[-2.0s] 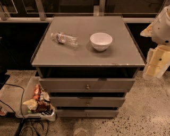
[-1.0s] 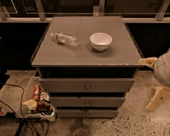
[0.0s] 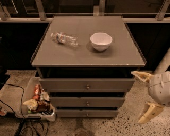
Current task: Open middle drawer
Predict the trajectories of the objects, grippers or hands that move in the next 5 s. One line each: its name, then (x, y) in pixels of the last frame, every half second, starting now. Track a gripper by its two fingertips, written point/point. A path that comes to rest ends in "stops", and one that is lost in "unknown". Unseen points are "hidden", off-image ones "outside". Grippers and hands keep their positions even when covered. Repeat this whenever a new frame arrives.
robot gripper: (131, 73)/(137, 123) (124, 77)/(127, 122) (119, 84)/(120, 122) (118, 87)/(118, 124) (116, 87)/(114, 123) (114, 87)/(112, 120) (113, 88)/(111, 119) (112, 91)/(111, 119) (112, 93)/(111, 120) (110, 94)/(109, 121) (106, 97)/(105, 125)

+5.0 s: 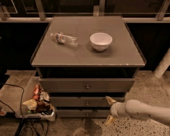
gray wooden drawer with brass knob: (87, 100) (87, 100) (87, 100) (87, 100) (87, 100) (87, 100) (87, 100) (87, 101) (87, 101) (87, 102) (86, 104)
robot gripper: (106, 97)/(105, 125) (105, 95)/(104, 122) (106, 93)/(103, 117) (108, 93)/(103, 115) (109, 93)/(103, 114) (110, 93)/(103, 113) (110, 93)/(103, 113) (108, 94)/(103, 109) (107, 95)/(103, 108) (107, 97)/(104, 106) (105, 100)/(104, 108)

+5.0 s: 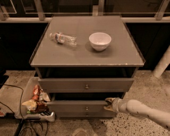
robot gripper: (105, 100)/(104, 108) (106, 99)/(104, 108) (107, 97)/(104, 110) (108, 95)/(104, 114) (108, 96)/(104, 113) (107, 99)/(105, 110) (107, 102)/(105, 111) (107, 103)/(105, 112) stops

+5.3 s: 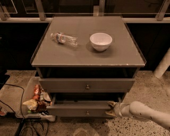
gray wooden drawer with brass knob: (87, 106) (86, 107) (86, 108) (86, 109) (87, 109) (87, 109) (87, 108) (87, 108) (87, 110) stops
robot gripper: (108, 103)/(105, 112) (107, 105)/(105, 115) (107, 108)/(106, 117) (108, 110)/(106, 119) (108, 110)/(107, 120) (108, 110)/(107, 119) (108, 106)/(106, 119) (110, 105)/(109, 125) (108, 110)/(107, 121) (108, 112)/(107, 122) (109, 114)/(108, 123)

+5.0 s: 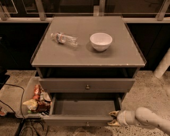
robot gripper: (109, 114)/(108, 123) (109, 114)/(108, 124) (109, 114)/(108, 125) (109, 112)/(108, 126) (111, 107)/(110, 133) (110, 112)/(109, 127) (109, 114)/(108, 125) stops

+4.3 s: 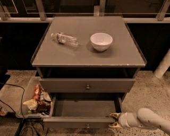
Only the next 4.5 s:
robot gripper: (109, 115)/(109, 126) (109, 115)/(109, 126) (109, 114)/(109, 127) (109, 114)/(109, 127) (109, 116)/(109, 126) (110, 117)/(109, 127) (110, 118)/(110, 128) (111, 120)/(110, 130) (110, 120)/(110, 130) (111, 119)/(110, 133)

